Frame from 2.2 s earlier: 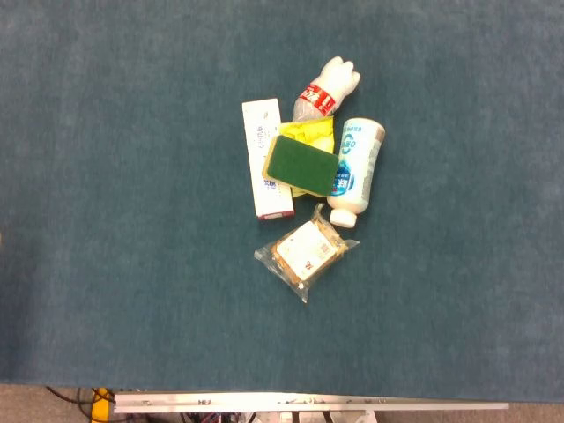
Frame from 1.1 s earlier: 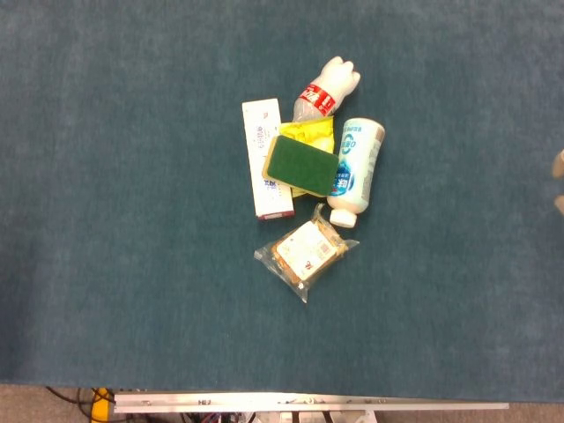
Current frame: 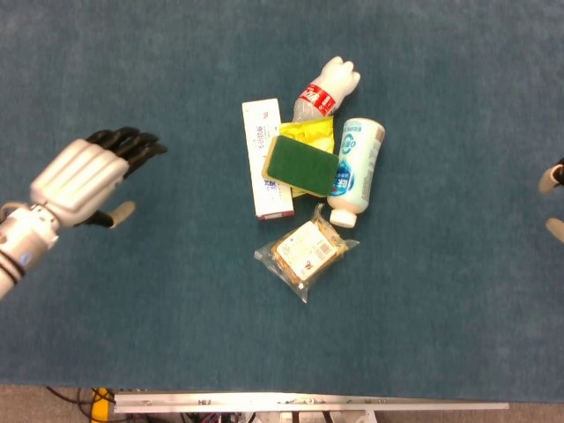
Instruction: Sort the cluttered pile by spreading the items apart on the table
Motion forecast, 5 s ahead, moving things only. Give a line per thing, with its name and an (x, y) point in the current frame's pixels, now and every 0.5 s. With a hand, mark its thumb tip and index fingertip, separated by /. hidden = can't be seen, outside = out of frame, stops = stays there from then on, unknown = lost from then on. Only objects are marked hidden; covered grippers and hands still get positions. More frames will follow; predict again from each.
green and yellow sponge: (301, 166) (301, 166) (301, 166) (301, 166) (301, 166) (302, 172) (295, 168) (229, 152) (153, 169) (124, 165) (109, 161)
left robot hand: (133, 204)/(167, 149) (186, 182)/(222, 123) (219, 170)/(256, 114) (241, 179)/(280, 124) (267, 182)/(310, 134) (275, 181)/(309, 148) (269, 179)/(300, 144) (210, 171)/(233, 125) (133, 188)/(157, 144) (106, 183)/(128, 141) (119, 178)/(142, 123)
right robot hand: (547, 222)/(541, 190) (545, 219)/(538, 186) (543, 213)/(537, 182) (551, 213)/(545, 181) (562, 217)/(559, 182) outside outside outside (561, 219)/(557, 184) stops

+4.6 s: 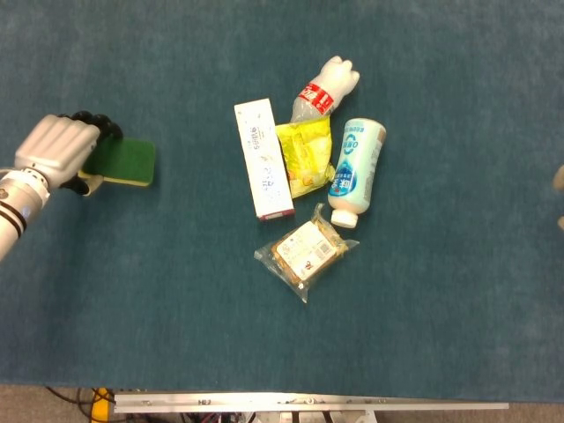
green and yellow sponge: (117, 160) (107, 162) stops
left robot hand: (100, 179)/(121, 137) (124, 178)/(148, 120) (180, 180)/(208, 118) (237, 183)/(269, 124) (251, 198)/(290, 152) (249, 203)/(290, 167) (251, 207)/(294, 175) (246, 210)/(289, 179) stops

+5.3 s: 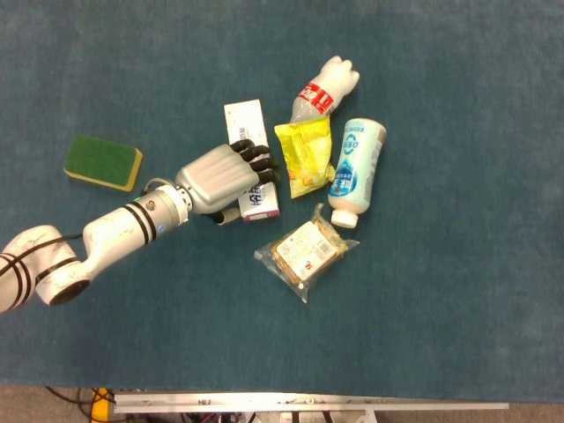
green and yellow sponge: (103, 162) (103, 162) (92, 162) (74, 163) stops
toothpaste box: (252, 160) (222, 159) (165, 166) (120, 174) stops
left robot hand: (240, 211)/(279, 179) (213, 204)/(250, 172) (169, 199)/(199, 171) (145, 197)/(170, 170) (167, 216)/(197, 181) (207, 250)/(243, 210) (222, 254)/(261, 210) (152, 215)/(182, 163) (81, 195)/(99, 134) (60, 209)/(76, 145) (55, 219)/(71, 155)
right robot hand: outside outside outside outside outside outside outside (506, 251)/(483, 211) (447, 262)/(399, 213) (386, 264)/(317, 212) (340, 267)/(268, 227)

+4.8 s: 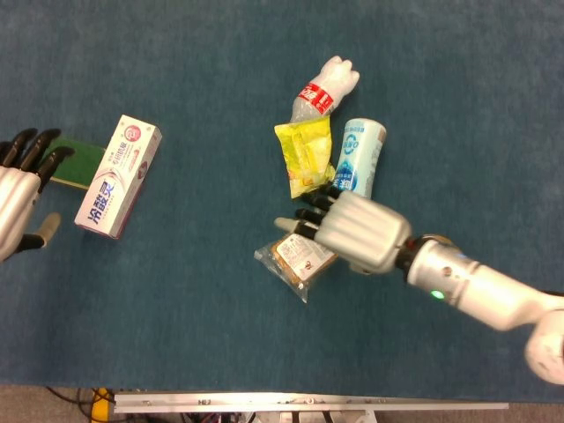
clear-wrapped biscuit pack: (306, 252) (306, 252) (306, 252) (299, 270) (292, 304) stops
white and blue drink bottle: (357, 171) (357, 171) (357, 171) (357, 171) (357, 171) (357, 171) (357, 171) (357, 171) (359, 173) (371, 184) (396, 181)
left robot hand: (56, 216)/(73, 152) (52, 223)/(69, 160) (53, 226)/(68, 162) (49, 229)/(64, 165) (50, 229)/(65, 166) (54, 229)/(70, 166) (51, 231)/(66, 168) (51, 233)/(65, 170) (49, 233)/(63, 171) (52, 235)/(66, 173) (56, 237)/(71, 174)
right robot hand: (351, 266)/(276, 222) (324, 268)/(257, 234) (318, 269)/(268, 238) (315, 280)/(264, 253) (314, 315)/(256, 288) (324, 286)/(253, 245) (363, 213)/(301, 168) (377, 201)/(324, 157) (371, 200)/(322, 158) (383, 203)/(343, 168) (409, 193)/(374, 156)

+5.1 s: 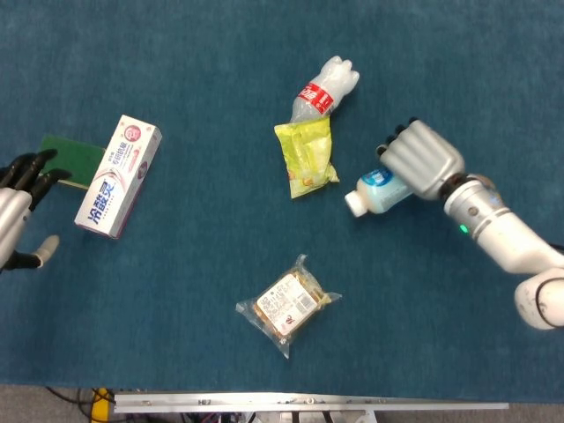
white and blue drink bottle: (400, 180) (430, 171) (439, 166) stops
yellow snack bag: (306, 157) (306, 157) (306, 157) (306, 157) (306, 157) (306, 157) (303, 159) (304, 162) (300, 166) (274, 213) (265, 243)
left robot hand: (56, 237)/(71, 174) (63, 238)/(80, 177) (63, 237)/(79, 175) (58, 235)/(73, 174) (46, 241)/(61, 177) (38, 245)/(52, 181) (31, 247)/(42, 183) (27, 248)/(38, 184) (28, 247)/(39, 183) (34, 247)/(46, 182) (30, 249)/(42, 186)
right robot hand: (413, 190)/(380, 152) (440, 183)/(406, 143) (441, 187)/(396, 132) (390, 190)/(338, 132) (346, 188)/(291, 136) (328, 185)/(275, 134) (318, 185)/(269, 136) (311, 186)/(272, 149) (306, 187)/(272, 158) (293, 235)/(246, 201) (286, 264)/(224, 222)

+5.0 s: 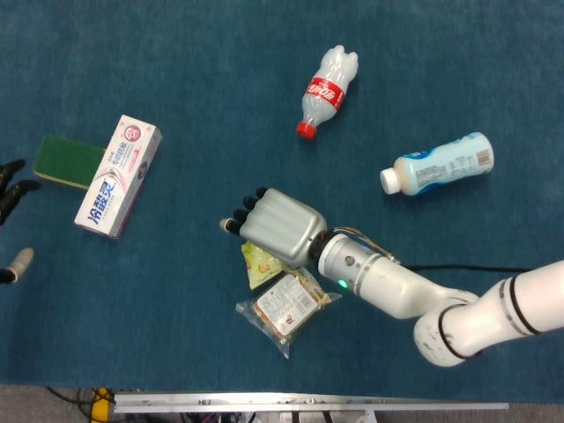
small Coca-Cola bottle: (328, 90) (328, 90) (328, 90) (328, 90) (328, 90) (329, 93) (331, 97) (330, 96) (331, 97) (336, 100) (338, 100)
left robot hand: (30, 249)/(41, 186) (26, 250)/(38, 186) (20, 251)/(30, 187) (12, 252)/(21, 187) (8, 254)/(16, 189) (6, 253)/(13, 188) (4, 254)/(10, 189) (2, 257)/(7, 190) stops
right robot hand: (285, 266)/(222, 223) (306, 218)/(239, 160) (337, 152)/(282, 84) (339, 130)/(292, 57) (343, 128)/(300, 57) (346, 132)/(302, 63) (348, 134)/(302, 65) (344, 135)/(295, 64) (342, 143)/(294, 75) (359, 146)/(310, 79) (346, 148)/(297, 79)

